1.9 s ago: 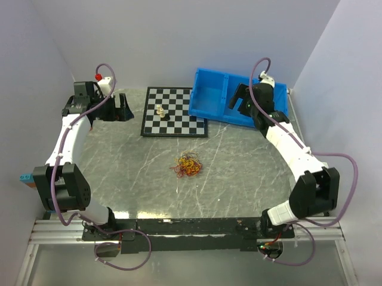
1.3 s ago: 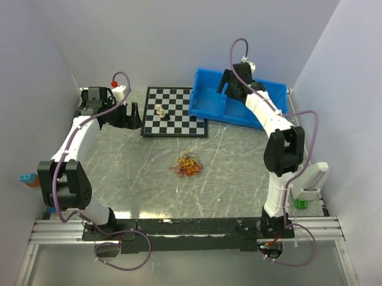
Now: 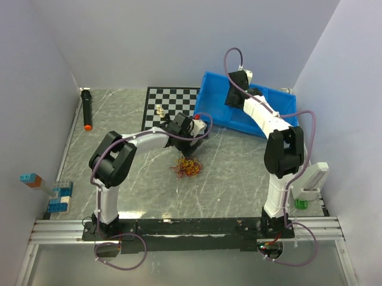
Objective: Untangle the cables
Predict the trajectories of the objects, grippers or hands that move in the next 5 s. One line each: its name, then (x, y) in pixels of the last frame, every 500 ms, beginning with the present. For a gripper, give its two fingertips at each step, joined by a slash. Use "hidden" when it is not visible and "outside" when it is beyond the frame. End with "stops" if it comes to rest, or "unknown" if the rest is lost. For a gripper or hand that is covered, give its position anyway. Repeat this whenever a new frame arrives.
blue three-compartment bin: (246, 106) (248, 111) (242, 126) (223, 139) (208, 144) (208, 150) (203, 155) (197, 153) stops
yellow cable: (189, 166) (182, 191) (178, 200) (178, 201) (178, 201) (178, 201) (178, 201) (178, 201) (178, 201) (176, 201) (176, 203)
dark purple cable: (189, 166) (182, 190) (179, 198) stops
red cable: (186, 167) (179, 192) (176, 201) (175, 202) stops
red cable: (188, 167) (181, 193) (178, 202) (177, 203) stops
dark purple cable: (189, 166) (182, 191) (178, 200) (178, 201) stops
robot's left gripper: (180, 141)/(192, 154) (180, 162)/(189, 177) (178, 159)/(188, 175) (154, 116)/(172, 129) (150, 119)/(168, 131) (148, 123)/(166, 134) (146, 124)/(164, 136) (139, 124)/(158, 135) (142, 136)/(157, 150) (153, 168)/(158, 188) (159, 173)/(163, 193)
robot's right gripper: (230, 101)/(234, 103) (232, 107)/(237, 108) (223, 123)/(228, 124) (204, 141)/(210, 141) (189, 145)/(194, 146) (190, 151)/(195, 151) (181, 156)/(186, 156) (170, 157)/(182, 156) (181, 171)/(194, 168) (185, 198)/(190, 195) (185, 195)/(185, 195)

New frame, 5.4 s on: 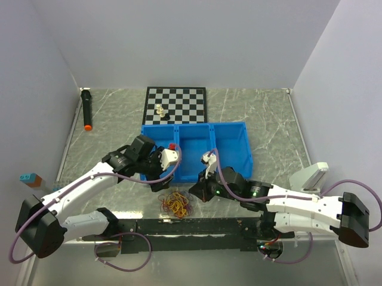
yellow cable: (176, 205) (178, 206) (179, 206) (180, 205) (181, 203) (166, 199) (164, 198) (167, 198) (166, 195) (166, 194) (159, 196)
dark purple cable: (178, 202) (180, 202) (183, 201) (185, 200) (187, 198) (183, 190) (202, 182) (230, 175) (261, 161) (280, 155) (301, 171)
red cable: (175, 205) (177, 206) (179, 206) (180, 205) (180, 203) (165, 199) (162, 198) (163, 198) (161, 196) (159, 196) (154, 197)
red cable: (177, 206) (179, 207) (180, 207) (182, 206) (182, 205) (167, 200) (163, 199) (164, 198) (161, 197) (160, 197) (154, 198)
dark purple cable: (176, 204) (178, 204) (180, 204) (181, 204) (181, 202) (166, 198) (161, 196) (162, 196) (160, 195) (159, 195) (153, 195)
robot's left gripper: (163, 168)/(169, 186) (171, 173)/(173, 192) (171, 182)/(171, 198) (171, 193)/(171, 199) (172, 195)/(172, 195) (154, 188)/(154, 188) (139, 192)/(139, 192) (129, 192)/(129, 192) (129, 191)/(129, 191) (127, 191)/(127, 191) (120, 192)/(120, 192)
robot's right gripper: (189, 190)/(189, 190) (185, 187)/(185, 187) (194, 182)/(194, 182) (203, 180)/(203, 180) (209, 179)/(209, 179) (230, 167)/(230, 167) (281, 143)/(281, 143) (325, 126)/(325, 126) (365, 108)/(365, 108) outside outside

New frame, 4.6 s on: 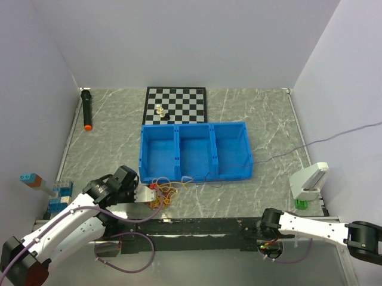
yellow cable: (165, 193) (158, 196) (153, 197) stops
dark purple cable: (286, 154) (309, 174) (339, 182) (355, 172) (292, 140) (241, 116) (257, 105) (269, 104) (256, 103) (244, 104) (241, 128)
red cable: (159, 196) (153, 197) (149, 197) stops
red cable: (159, 197) (153, 198) (149, 199) stops
dark purple cable: (158, 195) (152, 196) (148, 196) (144, 193) stops
robot's left gripper: (124, 192)/(124, 192) (120, 192)/(120, 192) (113, 193)/(113, 193) (135, 166)/(135, 166) (137, 178)/(137, 178) (137, 180)/(137, 180) (136, 184)/(136, 184) stops
robot's right gripper: outside outside outside outside (376, 20)/(376, 20) (280, 6)/(280, 6) outside outside outside outside (262, 41)/(262, 41)

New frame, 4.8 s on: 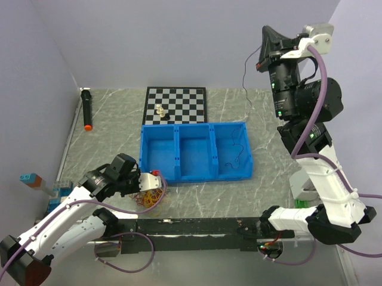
yellow cable: (152, 197) (152, 195) (153, 194) (153, 195) (153, 196) (152, 196) (157, 193) (175, 187) (192, 185) (186, 188) (173, 192)
dark purple cable: (243, 120) (236, 146) (230, 163) stops
red cable: (147, 197) (147, 195) (148, 194) (148, 195) (148, 196) (148, 196) (151, 196) (159, 196) (167, 197) (165, 197) (161, 197)
red cable: (147, 198) (147, 196) (148, 195) (148, 196) (148, 197) (148, 197) (150, 197) (157, 198) (165, 200) (163, 200) (159, 200)
dark purple cable: (144, 195) (143, 194) (144, 192) (144, 192) (145, 193) (145, 194) (147, 193) (153, 191) (159, 191) (157, 191) (154, 191)
robot's left gripper: (136, 184)/(136, 184) (138, 179)/(138, 179) (141, 173)/(141, 173) (139, 179)/(139, 179) (139, 181)/(139, 181) (139, 179)/(139, 179) (139, 179)/(139, 179) (141, 172)/(141, 172) (135, 177)/(135, 177) (138, 171)/(138, 171) (144, 169)/(144, 169)
robot's right gripper: (267, 26)/(267, 26) (238, 103)/(238, 103) (223, 141)/(231, 142) (201, 162)/(218, 158) (170, 203)/(184, 189) (163, 201)/(172, 193) (169, 196)/(169, 196) (209, 195)/(209, 195) (248, 168)/(248, 168) (227, 182)/(227, 182) (209, 190)/(228, 184)

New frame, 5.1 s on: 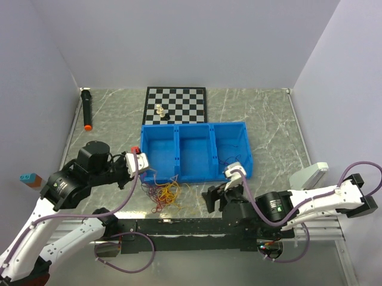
yellow cable: (170, 194) (171, 196) (171, 197) (171, 197) (171, 197) (171, 197) (174, 193) (186, 197) (187, 191) (187, 195) (187, 195)
red cable: (160, 197) (160, 197) (160, 197) (160, 197) (160, 197) (160, 197) (166, 192) (188, 182) (201, 173) (250, 156) (246, 157)
red cable: (159, 200) (159, 200) (159, 200) (159, 200) (159, 200) (159, 200) (163, 200) (186, 207) (191, 198) (221, 188) (219, 188)
dark purple cable: (153, 191) (153, 191) (153, 191) (153, 191) (153, 191) (153, 191) (162, 192) (176, 196) (183, 192) (217, 190) (217, 192)
robot's left gripper: (145, 170)/(145, 170) (149, 166)/(149, 166) (147, 164)/(147, 164) (147, 164)/(147, 164) (147, 165)/(147, 165) (146, 165)/(146, 165) (140, 173)/(140, 173) (131, 180)/(131, 180) (133, 175)/(133, 175) (123, 183)/(123, 183) (125, 175)/(128, 188)
robot's right gripper: (201, 193)/(220, 184) (157, 208)/(167, 193) (148, 208)/(154, 199) (153, 203)/(158, 195) (155, 202)/(160, 195) (159, 199)/(159, 199) (181, 187)/(181, 187) (225, 169)/(225, 169) (243, 154)/(243, 154) (282, 126)/(282, 126) (265, 121)/(265, 121)

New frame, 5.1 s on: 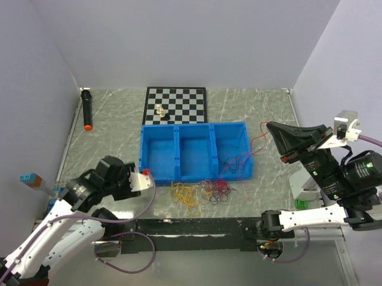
red cable: (246, 157) (218, 150) (185, 159) (176, 156) (172, 157) (159, 154) (155, 150) (161, 138) (155, 128) (159, 134) (156, 129)
robot's left gripper: (126, 171)/(130, 188) (158, 139)/(166, 163) (182, 137)/(183, 160) (185, 148)/(180, 172) (186, 154)/(186, 154) (180, 144)/(180, 144) (174, 131)/(174, 131) (168, 125)/(168, 125) (154, 108)/(154, 108) (157, 115)/(157, 115) (154, 104)/(154, 104)
robot's right gripper: (263, 121)/(263, 121) (223, 115)/(223, 115) (179, 127)/(179, 127) (170, 125)/(170, 125) (153, 128)/(153, 128) (181, 148)/(198, 127) (208, 161)/(225, 148) (210, 165)/(226, 155) (210, 166)/(227, 156) (211, 166)/(226, 157) (214, 167)/(230, 158)

